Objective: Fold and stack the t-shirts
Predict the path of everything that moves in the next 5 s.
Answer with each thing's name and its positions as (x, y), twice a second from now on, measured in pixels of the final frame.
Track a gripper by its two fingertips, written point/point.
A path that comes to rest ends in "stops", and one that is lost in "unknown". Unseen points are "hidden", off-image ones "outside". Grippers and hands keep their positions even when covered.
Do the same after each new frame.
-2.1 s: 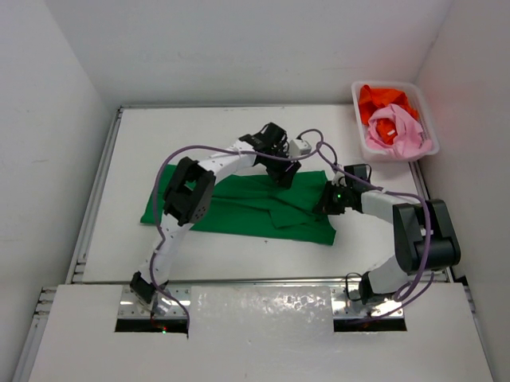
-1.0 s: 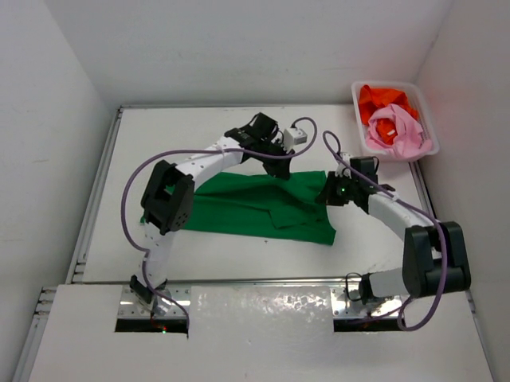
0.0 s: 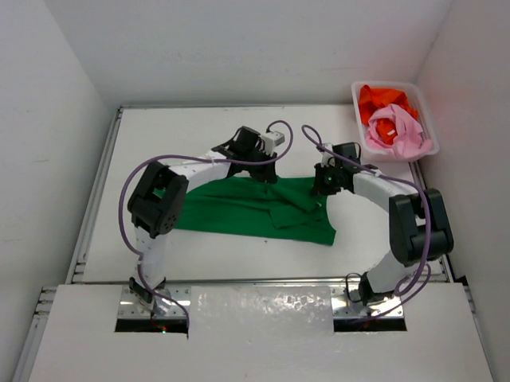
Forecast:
green t-shirt: (240, 205) (240, 205) (240, 205) (240, 205) (240, 205) (240, 205) (240, 205) (239, 204) (239, 201) (241, 185) (236, 189)
robot's left gripper: (276, 180)/(277, 181) (275, 182)/(276, 182) (266, 182)/(273, 186) (265, 175)/(272, 179) (264, 188)/(272, 193) (264, 189)/(271, 194) (244, 153)/(263, 166) (143, 179)/(168, 178) (162, 181)/(163, 181) (158, 197)/(160, 197) (147, 196)/(160, 200)
robot's right gripper: (312, 193)/(313, 193) (315, 183)/(315, 183) (316, 181)/(324, 180) (318, 196)/(323, 195) (315, 199)/(320, 198) (322, 198)/(322, 198) (326, 184)/(340, 184) (322, 183)/(335, 184) (322, 171)/(323, 171) (302, 129)/(303, 130) (301, 117)/(314, 119)

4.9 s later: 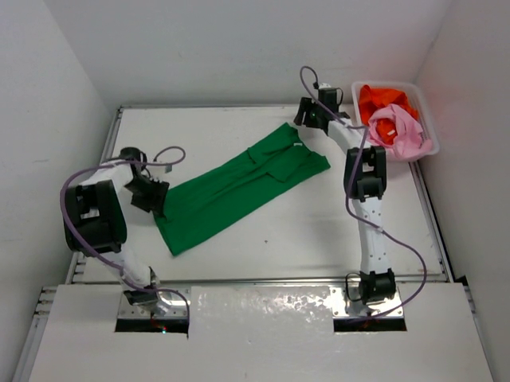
green t-shirt: (236, 189) (236, 189) (229, 186) (245, 180) (246, 180) (245, 181) (248, 181) (255, 185) (262, 192) stops
robot's left gripper: (151, 211)/(162, 214) (149, 182)/(161, 184) (161, 202)/(163, 202) (199, 224)/(201, 228) (171, 222)/(177, 227) (156, 196)/(165, 201) (153, 193)/(163, 197) (195, 195)/(201, 204) (218, 253)/(209, 265) (233, 252)/(226, 258) (239, 255)/(238, 257)
robot's right gripper: (296, 120)/(310, 122) (319, 142)/(331, 146) (312, 155)/(315, 156) (289, 108)/(306, 118) (302, 153)/(326, 160) (270, 241)/(283, 243) (246, 245)/(249, 246) (280, 251)/(281, 251) (288, 263)/(295, 264) (291, 264)/(294, 265) (293, 252)/(294, 252)

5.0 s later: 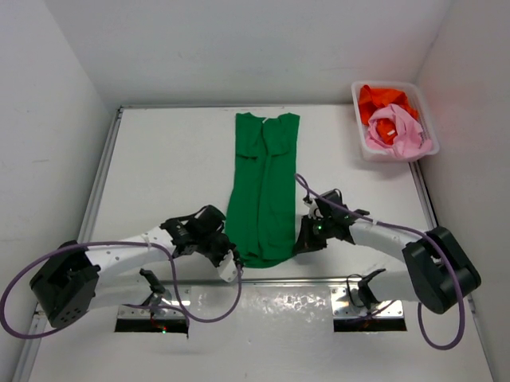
green t-shirt: (263, 191) (265, 180) (263, 166) (263, 164) (264, 162) (264, 162) (264, 162) (264, 162) (264, 163) (265, 169) (265, 171)
robot's left gripper: (239, 255)/(238, 257) (242, 228)/(242, 230) (244, 162)/(245, 164) (237, 158)/(238, 160) (231, 153)/(237, 161) (216, 123)/(227, 137) (218, 198)/(226, 205) (224, 203)/(235, 206) (232, 205)/(234, 205) (221, 208)/(223, 212) (223, 202)/(221, 223)
robot's right gripper: (293, 252)/(294, 252) (294, 224)/(295, 224) (298, 168)/(298, 168) (296, 164)/(297, 164) (294, 154)/(299, 155) (307, 155)/(318, 156) (302, 208)/(308, 209) (297, 201)/(304, 201) (294, 204)/(295, 204) (297, 212)/(298, 212) (297, 219)/(306, 221)

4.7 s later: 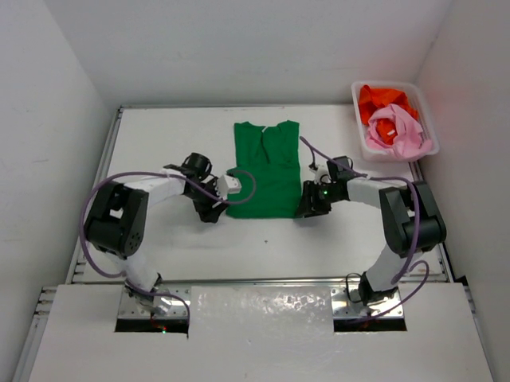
green t-shirt: (265, 171) (265, 171) (265, 172) (264, 180) (262, 209) (258, 214) (257, 217) (259, 217) (259, 218) (259, 211) (260, 208)
robot's left gripper: (212, 207)/(217, 221) (234, 208)/(229, 228) (236, 207)/(235, 210) (235, 214)/(234, 215) (232, 247)/(231, 249) (225, 202)/(225, 204) (222, 193)/(222, 194) (227, 211)/(227, 213) (223, 204)/(224, 205) (218, 192)/(220, 194) (199, 162)/(207, 165)
robot's right gripper: (296, 215)/(304, 216) (295, 217)/(302, 220) (295, 216)/(296, 217) (299, 224)/(299, 224) (304, 246)/(304, 246) (299, 211)/(300, 211) (293, 193)/(293, 193) (303, 204)/(303, 204) (292, 194)/(293, 194) (284, 173)/(284, 173) (284, 159)/(293, 159)

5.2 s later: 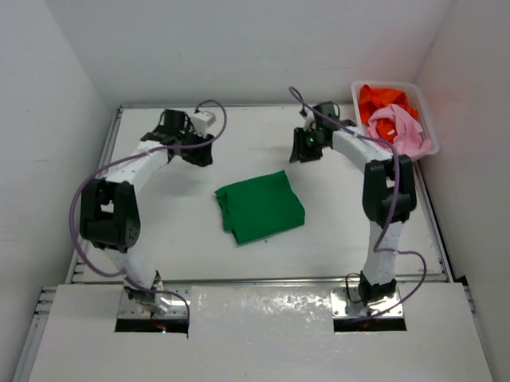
green t-shirt: (260, 208) (260, 208) (254, 204) (254, 204) (254, 204) (255, 202) (253, 202) (253, 202) (248, 202) (220, 182) (168, 144)
robot's left gripper: (205, 158)/(214, 163) (216, 190)/(229, 194) (216, 171)/(224, 175) (215, 164)/(220, 167) (216, 205)/(227, 208) (224, 209)/(225, 209) (210, 181)/(231, 189) (206, 194)/(229, 198) (230, 203)/(232, 203) (197, 178)/(200, 178) (138, 138)/(140, 139)
robot's right gripper: (291, 161)/(300, 161) (295, 210)/(306, 210) (289, 225)/(289, 225) (287, 201)/(293, 202) (287, 185)/(296, 186) (289, 186)/(289, 186) (288, 181)/(299, 183) (293, 198)/(306, 199) (290, 203)/(300, 205) (293, 194)/(304, 195) (295, 180)/(307, 180)

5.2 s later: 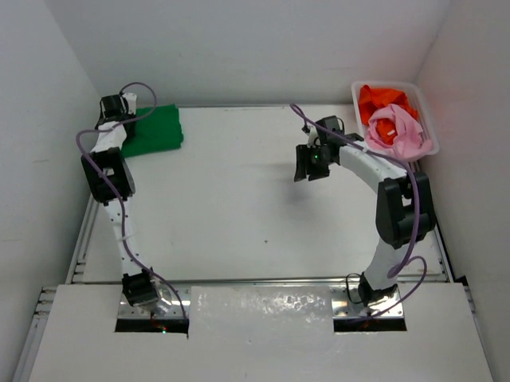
pink t-shirt: (398, 134) (398, 134) (398, 134) (398, 134) (398, 134) (398, 134) (398, 134) (398, 133) (399, 130) (406, 110) (411, 97)
robot's left gripper: (126, 133)/(129, 133) (104, 117)/(120, 119) (108, 108)/(126, 108) (165, 123)/(182, 128) (190, 125)/(206, 134) (182, 156)/(198, 163) (180, 157)/(196, 165) (179, 158)/(195, 166) (180, 155)/(196, 163) (180, 150)/(196, 158) (181, 142)/(198, 150)
robot's right gripper: (296, 180)/(308, 179) (299, 182)/(311, 181) (299, 182)/(311, 181) (300, 183)/(312, 183) (346, 89)/(359, 92) (379, 109)/(393, 115) (396, 105)/(408, 110) (395, 113)/(395, 113) (407, 99)/(408, 99) (449, 20)/(450, 21) outside

